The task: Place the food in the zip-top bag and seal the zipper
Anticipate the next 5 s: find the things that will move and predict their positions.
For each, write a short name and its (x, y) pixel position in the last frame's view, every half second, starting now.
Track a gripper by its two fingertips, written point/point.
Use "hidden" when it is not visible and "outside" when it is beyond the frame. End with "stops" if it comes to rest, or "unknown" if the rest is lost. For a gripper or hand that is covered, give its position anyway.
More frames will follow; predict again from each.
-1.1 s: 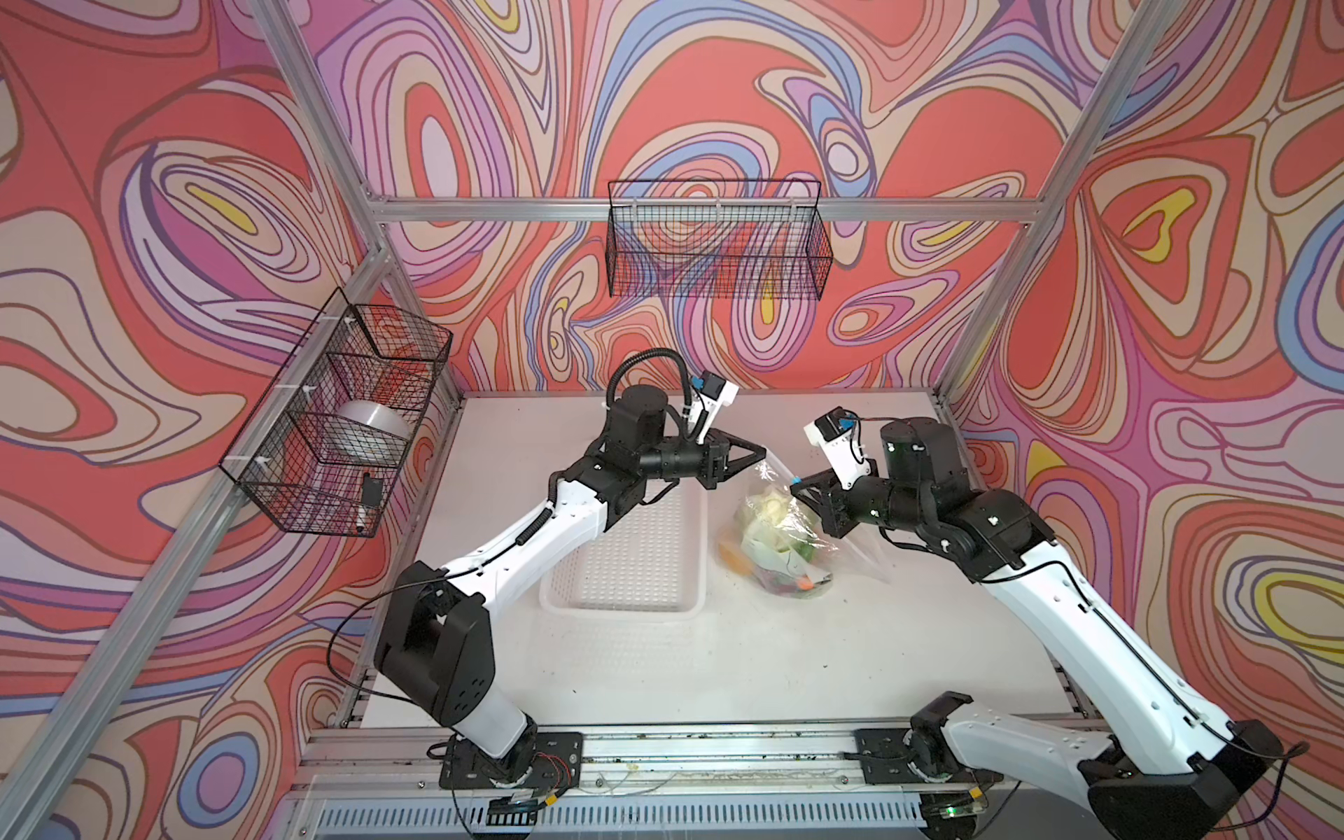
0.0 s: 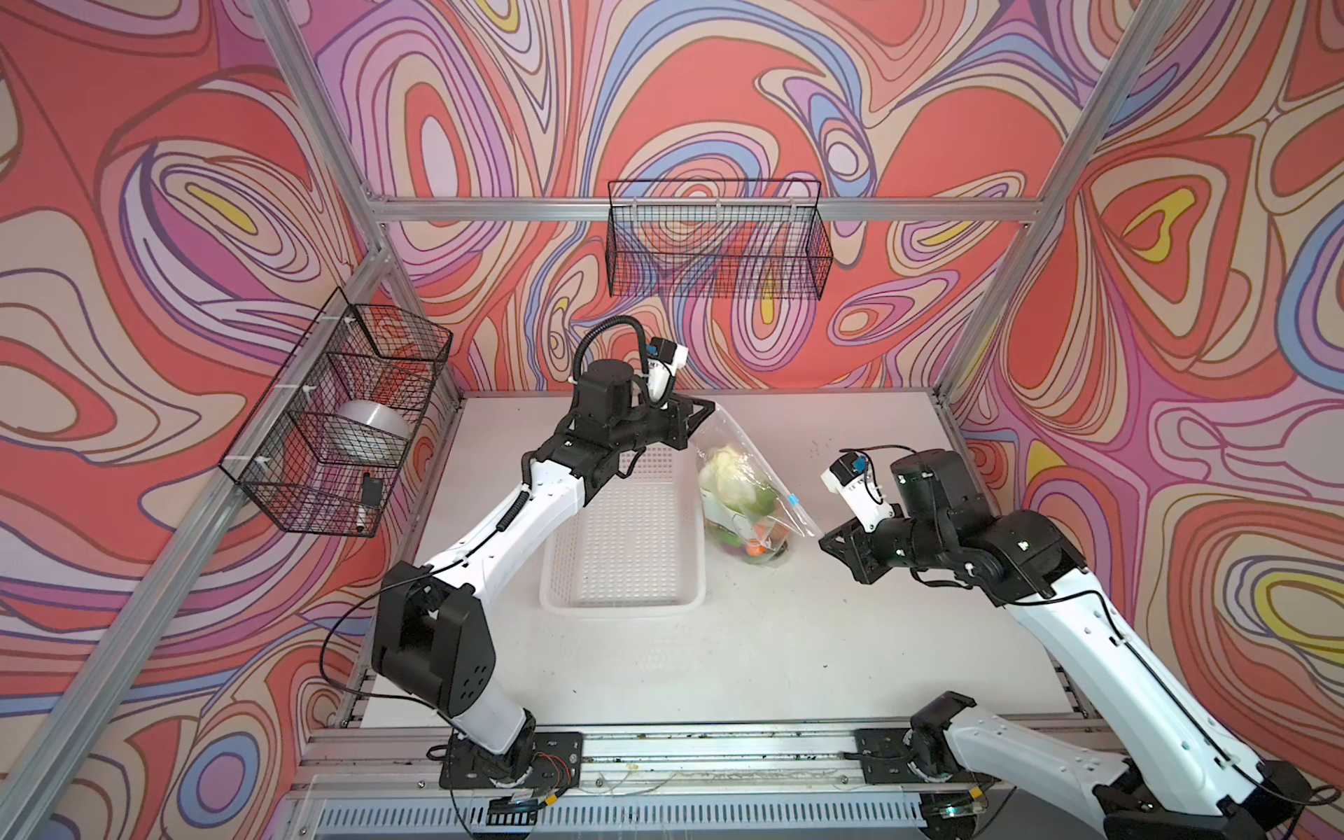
robot's left gripper: (714, 407)/(714, 407) (721, 410)/(722, 410) (722, 411)/(723, 411) (722, 411)/(723, 411) (725, 414)/(726, 414) (725, 414)/(726, 414) (725, 414)/(726, 414) (725, 413)/(725, 414) (727, 417)/(728, 417) (738, 425)/(739, 426) (735, 424)/(738, 425)
robot's right gripper: (821, 545)/(826, 541) (798, 515)/(819, 502) (792, 503)/(800, 498) (795, 506)/(798, 504) (801, 511)/(804, 509) (808, 526)/(812, 524) (818, 540)/(822, 537) (821, 543)/(825, 540) (806, 540)/(826, 528) (776, 496)/(801, 483) (789, 489)/(790, 488)

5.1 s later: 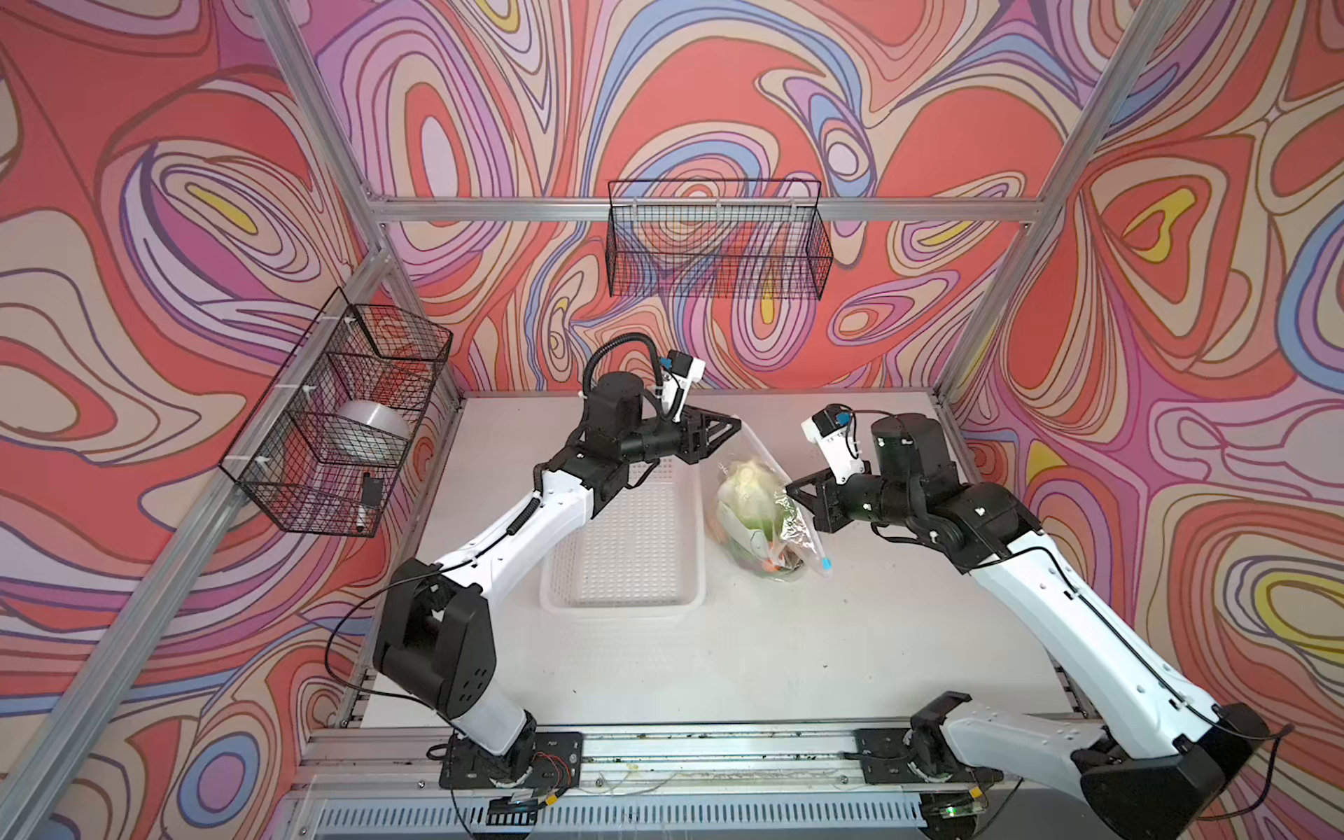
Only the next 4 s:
clear zip-top bag of vegetables: (766, 512) (773, 548) (773, 561) (800, 565) stops
robot's left gripper: (730, 421)/(740, 425) (617, 417)/(660, 412) (574, 458)/(621, 446) (562, 470)/(612, 457) (494, 502)/(550, 482) (434, 540)/(483, 505) (473, 529)/(521, 509) (504, 526)/(554, 518) (504, 514)/(555, 507)
robot's right gripper: (789, 489)/(789, 489) (775, 489)/(775, 489) (799, 507)/(799, 507) (861, 522)/(861, 522) (847, 485)/(894, 493) (880, 513)/(924, 531) (871, 480)/(914, 492) (856, 485)/(905, 494) (858, 482)/(907, 490)

